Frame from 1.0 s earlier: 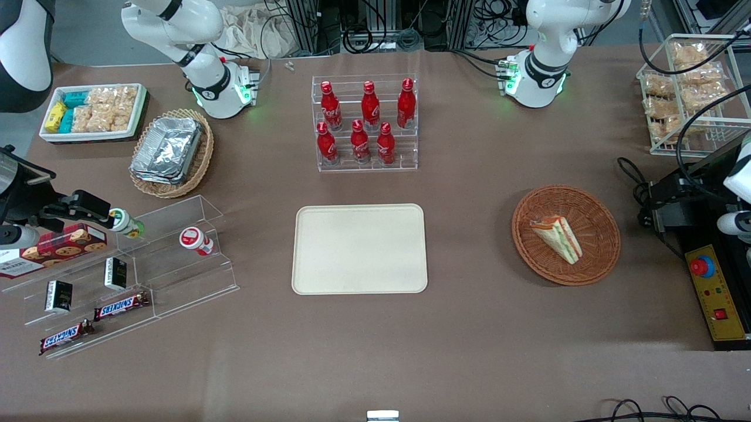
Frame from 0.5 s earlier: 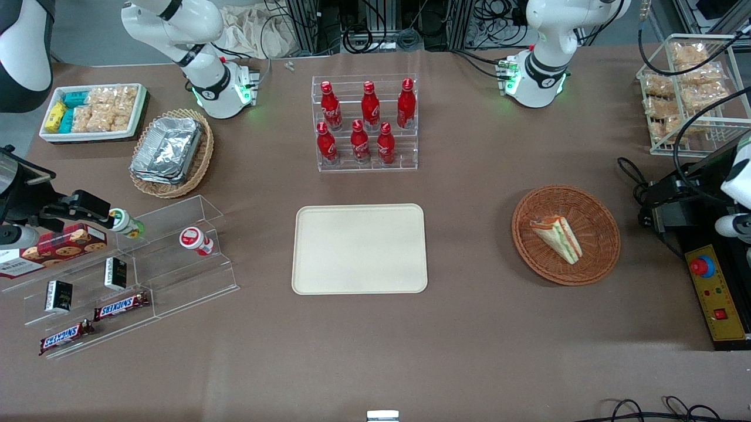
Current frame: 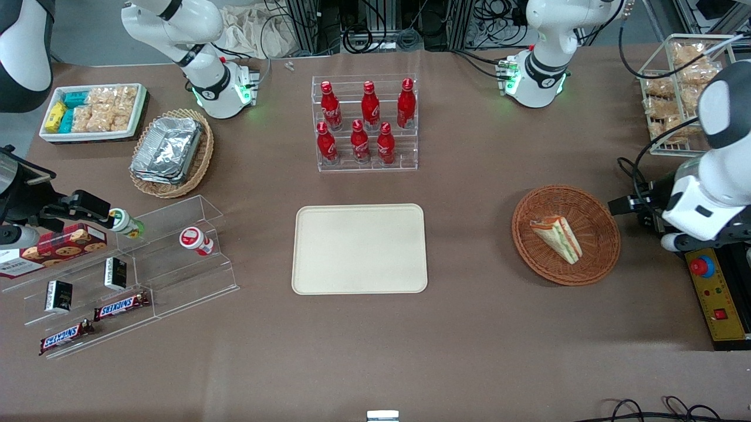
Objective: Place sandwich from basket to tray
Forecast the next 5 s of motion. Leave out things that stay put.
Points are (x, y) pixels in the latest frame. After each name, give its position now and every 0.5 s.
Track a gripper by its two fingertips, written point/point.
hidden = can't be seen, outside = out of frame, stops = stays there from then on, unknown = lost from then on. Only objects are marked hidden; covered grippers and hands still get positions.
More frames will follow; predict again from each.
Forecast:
wrapped triangular sandwich: (559, 238) (559, 238) (559, 238) (559, 238) (559, 238) (548, 236) (533, 234) (519, 231) (450, 238) (421, 243) (412, 245)
gripper: (613, 212)/(655, 204) (585, 216)/(620, 205) (565, 232)/(593, 217) (553, 238)/(579, 221) (549, 235)/(563, 225) (560, 225)/(564, 222) (585, 215)/(590, 212) (521, 213)/(528, 212) (441, 218)/(446, 218) (415, 227)/(420, 228) (410, 232)/(414, 233)

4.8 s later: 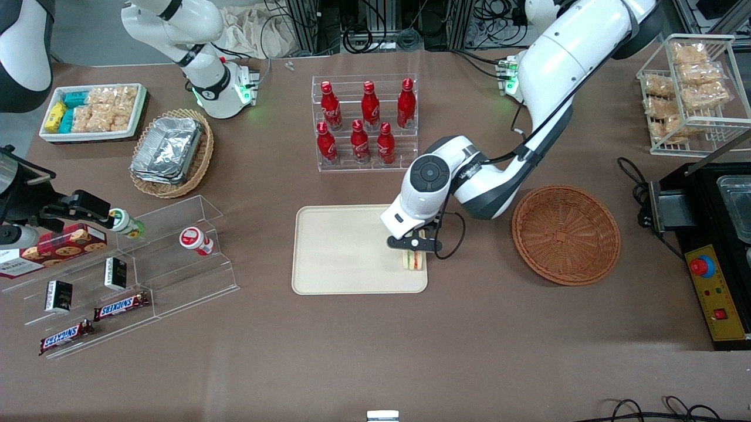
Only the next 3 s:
gripper: (409, 231)/(414, 231) (405, 237)/(413, 237) (408, 235)/(440, 233) (467, 225)/(505, 225) (560, 220)/(605, 224) (592, 218)/(638, 218) (597, 220)/(643, 218)

